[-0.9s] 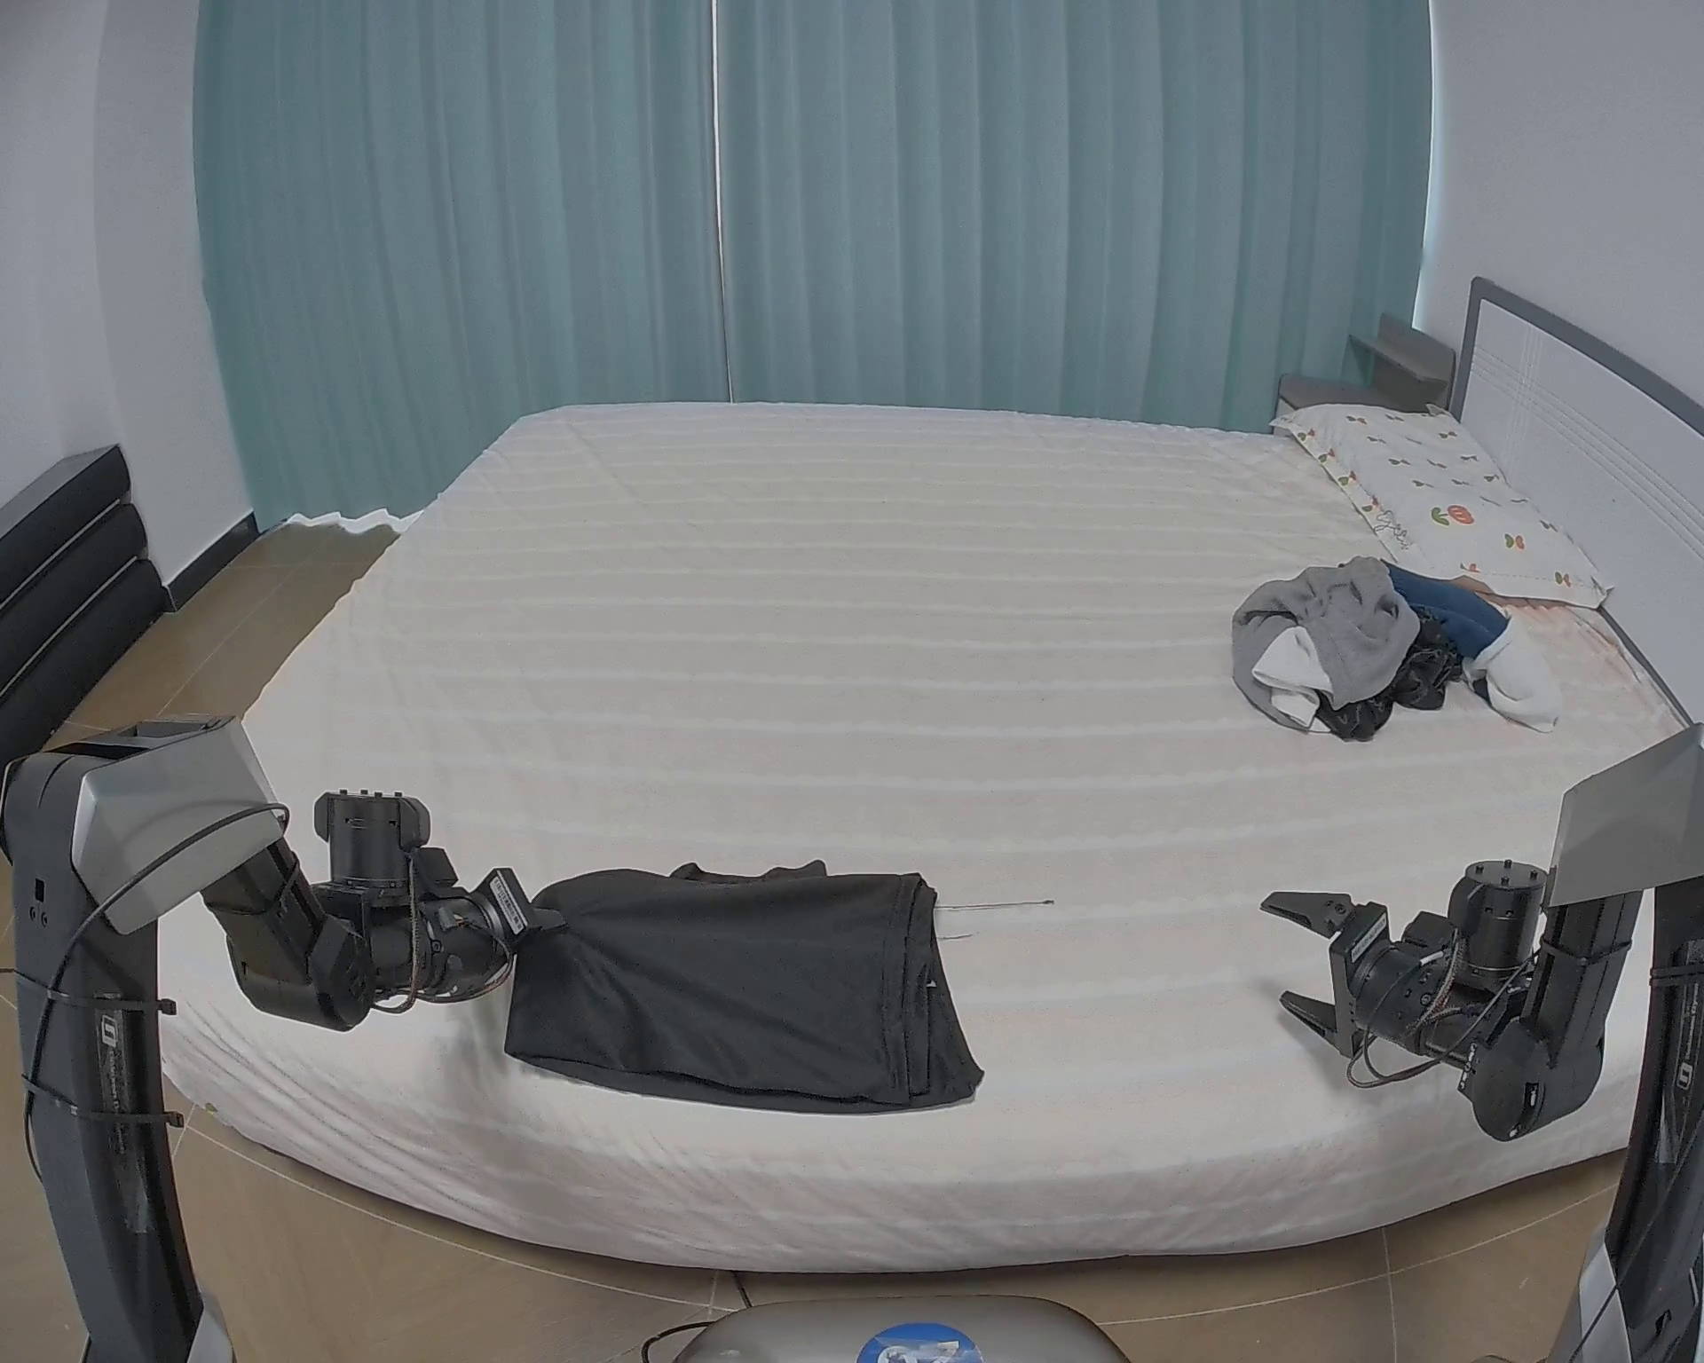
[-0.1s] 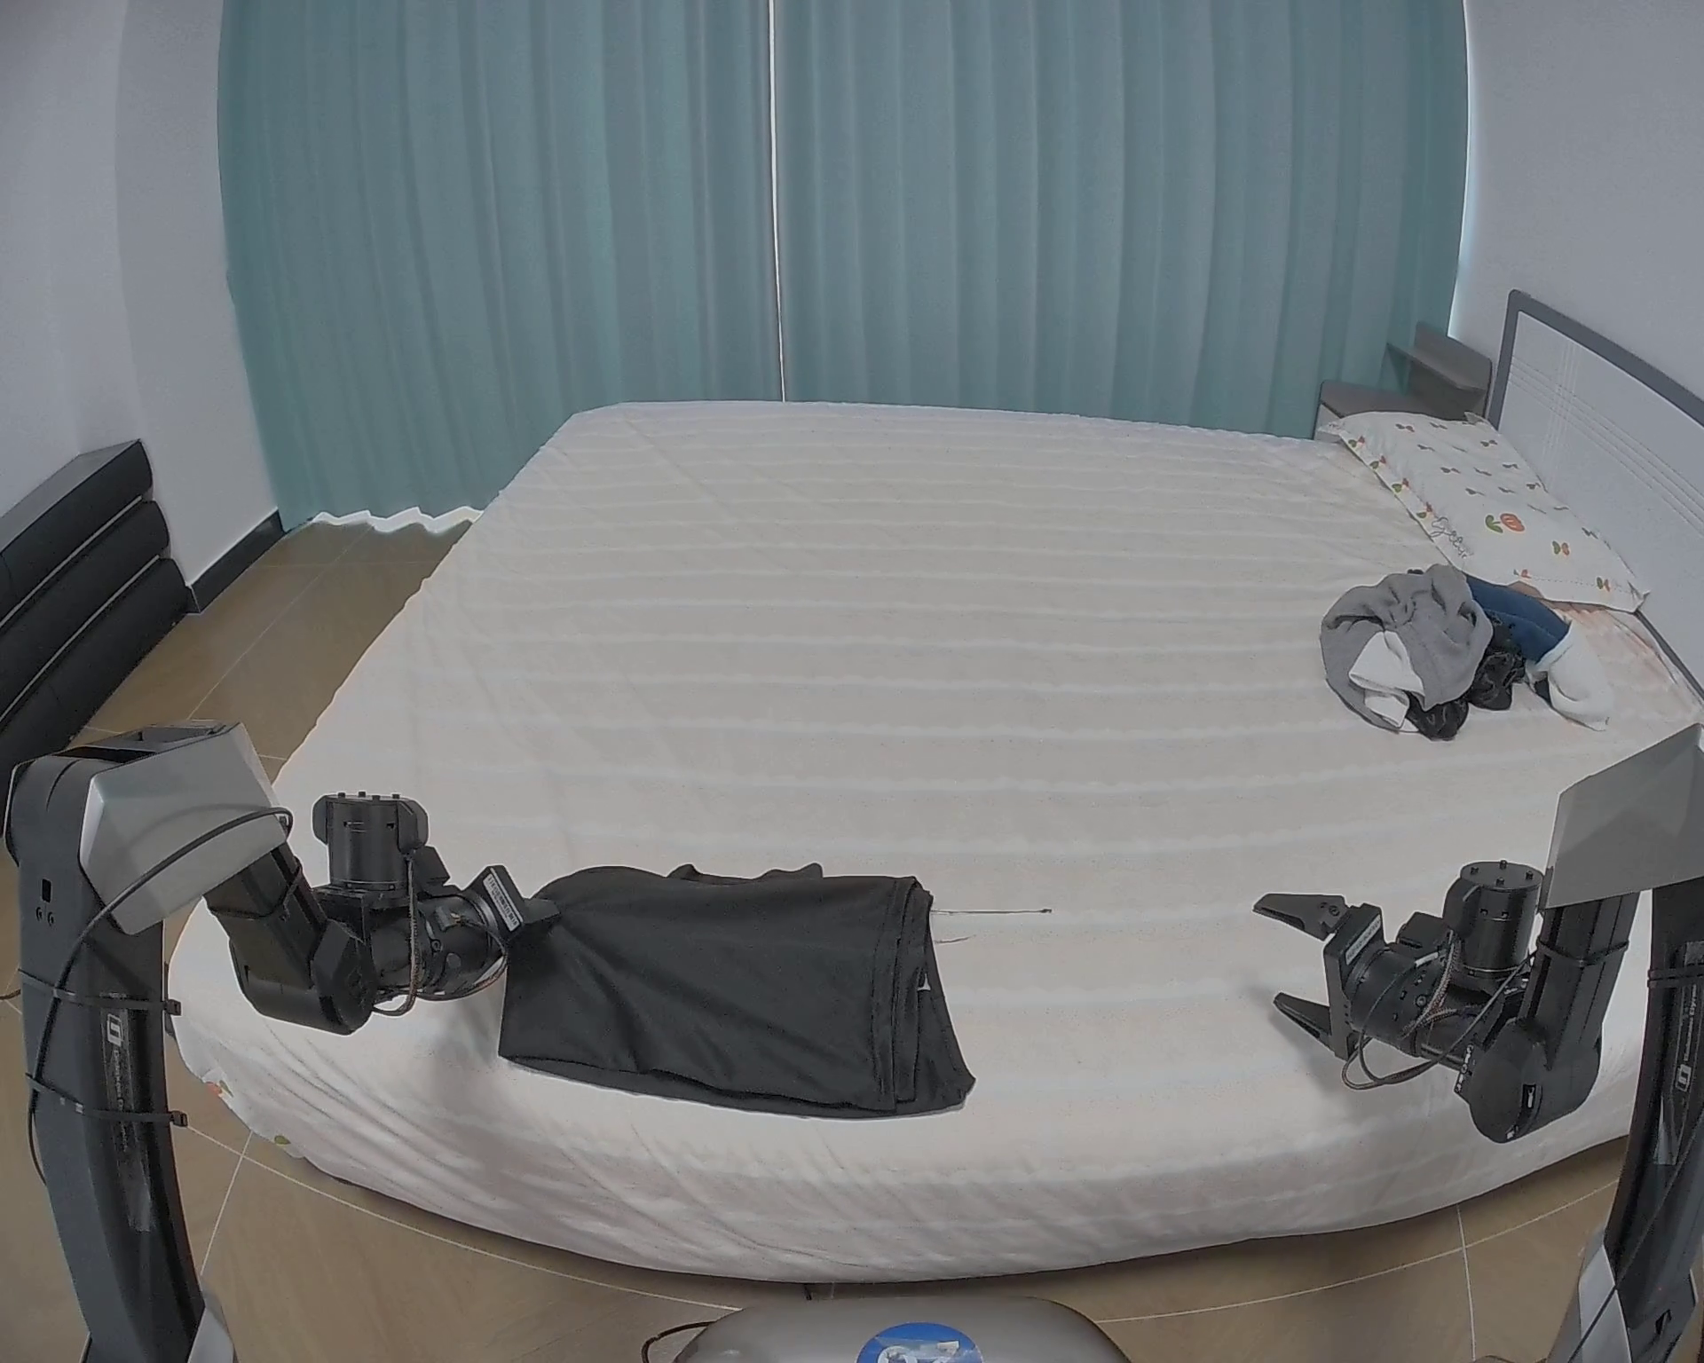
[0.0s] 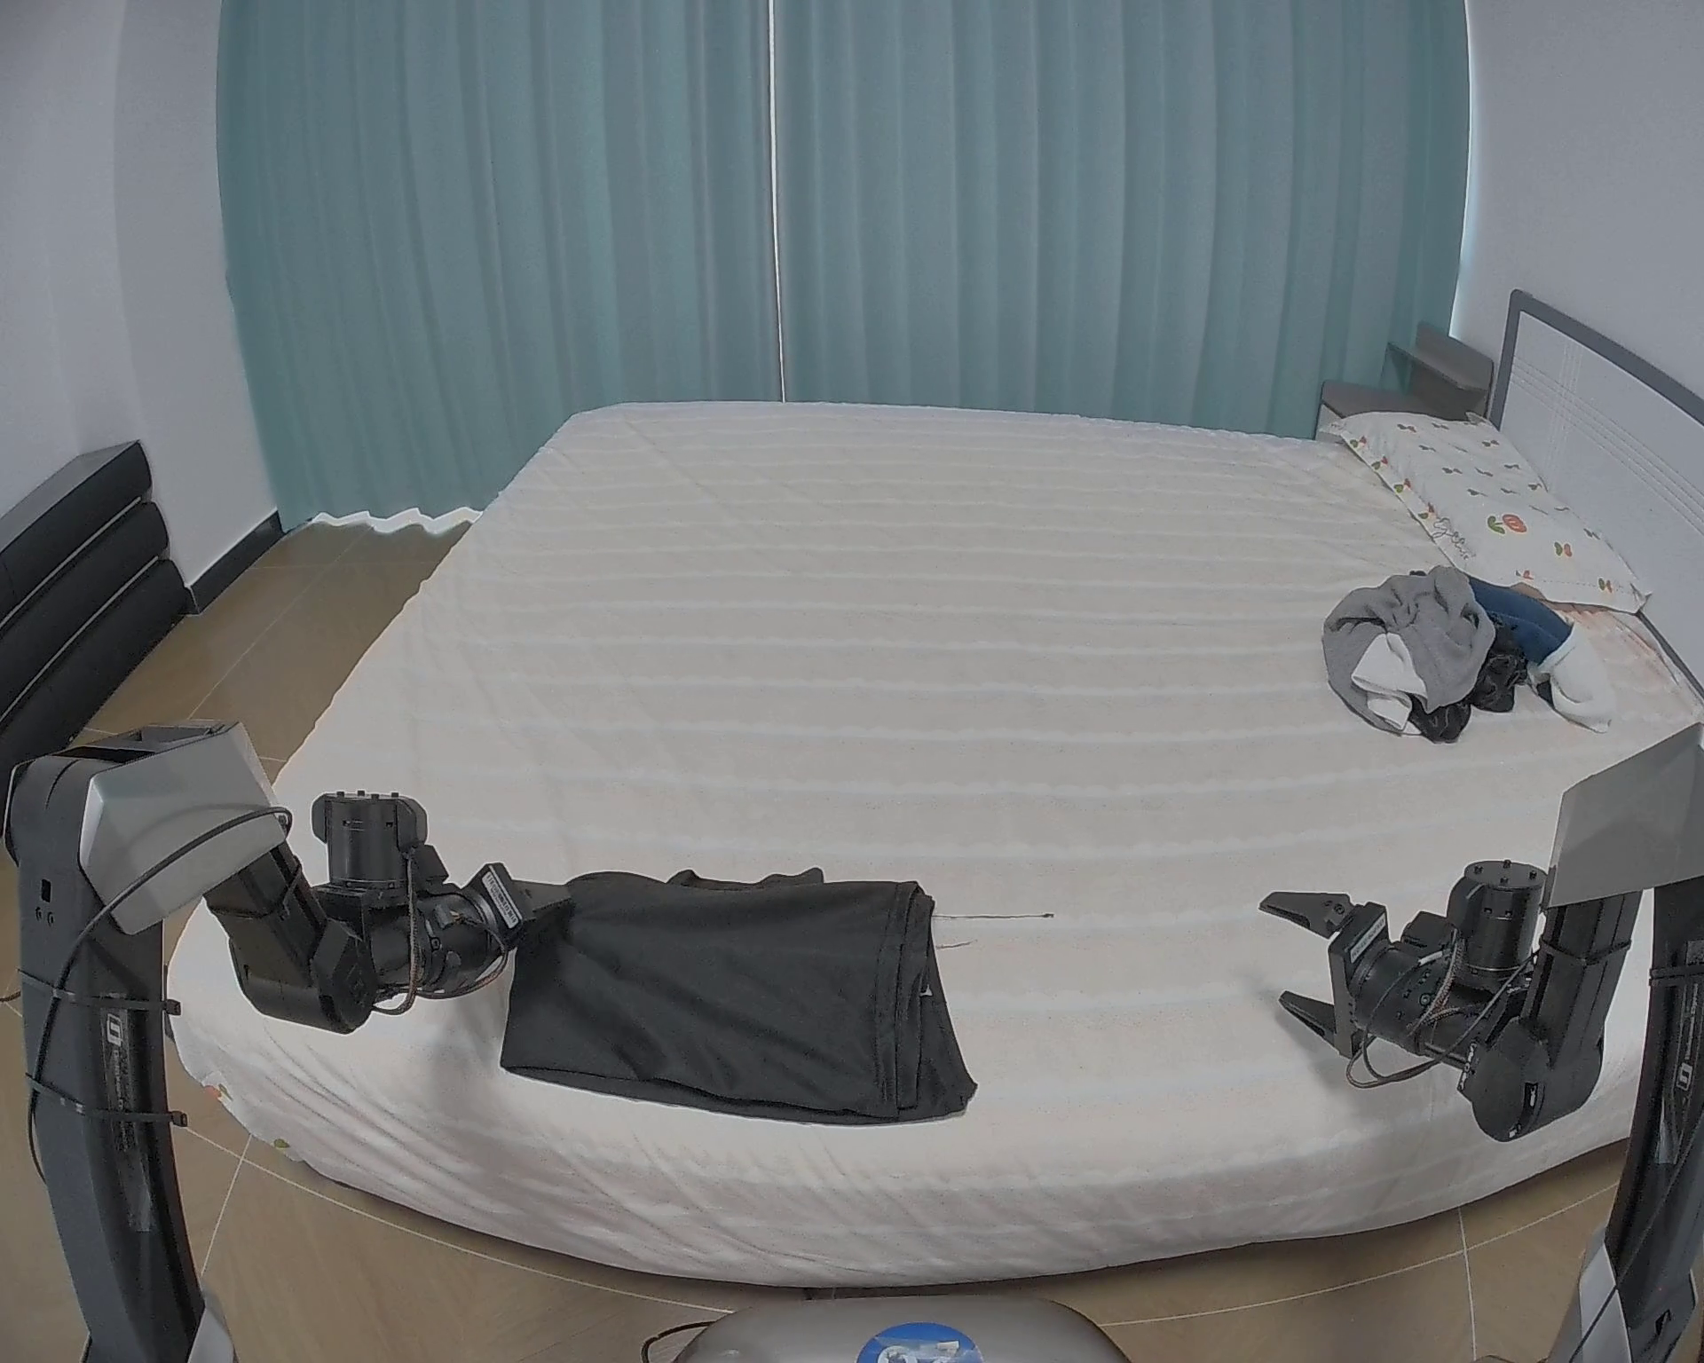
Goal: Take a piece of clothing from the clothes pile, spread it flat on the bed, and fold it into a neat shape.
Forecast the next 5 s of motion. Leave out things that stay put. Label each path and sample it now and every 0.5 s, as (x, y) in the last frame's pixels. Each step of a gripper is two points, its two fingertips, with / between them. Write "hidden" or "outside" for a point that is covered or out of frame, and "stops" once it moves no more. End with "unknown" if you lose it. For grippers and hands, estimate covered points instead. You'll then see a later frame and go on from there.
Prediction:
black shorts: (737, 993) (738, 998) (753, 1000) (818, 1007) (857, 1012) stops
robot's left gripper: (526, 932)/(568, 893) (485, 935)/(546, 865) (455, 910)/(505, 830) (453, 907)/(503, 828) (473, 901)/(531, 823) (427, 844)/(502, 776) (330, 778)/(428, 732) (172, 741)/(274, 703) (49, 781)/(140, 753) (51, 969)/(148, 1036) (30, 1048)/(148, 1147)
robot's right gripper: (1272, 892)/(1288, 985) (1270, 893)/(1287, 985) (1269, 888)/(1286, 979) (1268, 879)/(1285, 970) (1254, 852)/(1280, 934) (1289, 834)/(1349, 891) (1365, 761)/(1445, 795) (1503, 821)/(1584, 817) (1639, 845)/outside (1651, 1088)/outside (1658, 1142)/outside

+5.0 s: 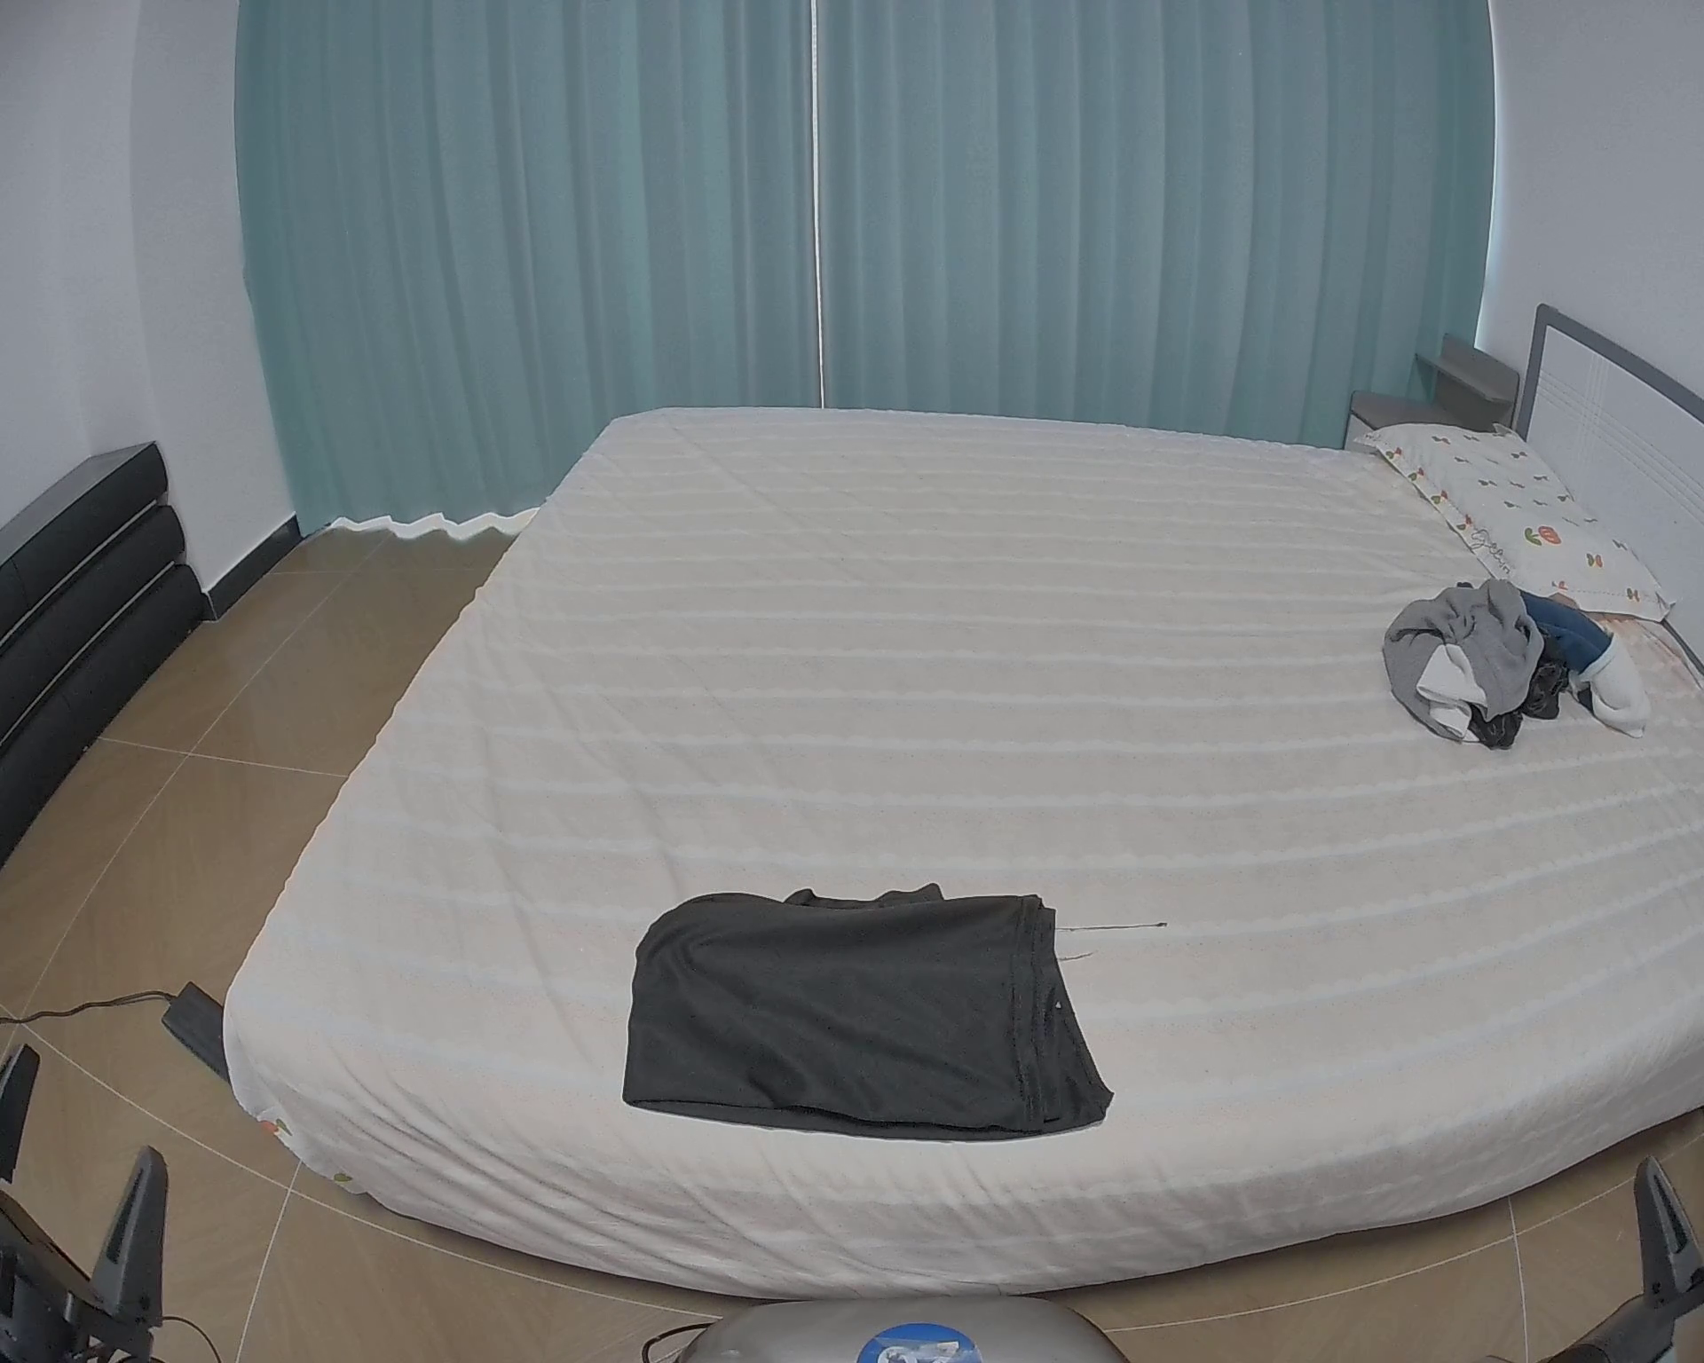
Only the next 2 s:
robot's left gripper: (30, 1048)/(148, 1147) (23, 1104)/(139, 1157) (57, 1112)/(171, 1173) (84, 1127)/(201, 1200) (91, 1137)/(213, 1210)
robot's right gripper: (1658, 1142)/outside (1572, 1186)/(1689, 1061) (1559, 1200)/(1674, 1076) (1573, 1180)/(1669, 1092) (1584, 1169)/(1669, 1093)

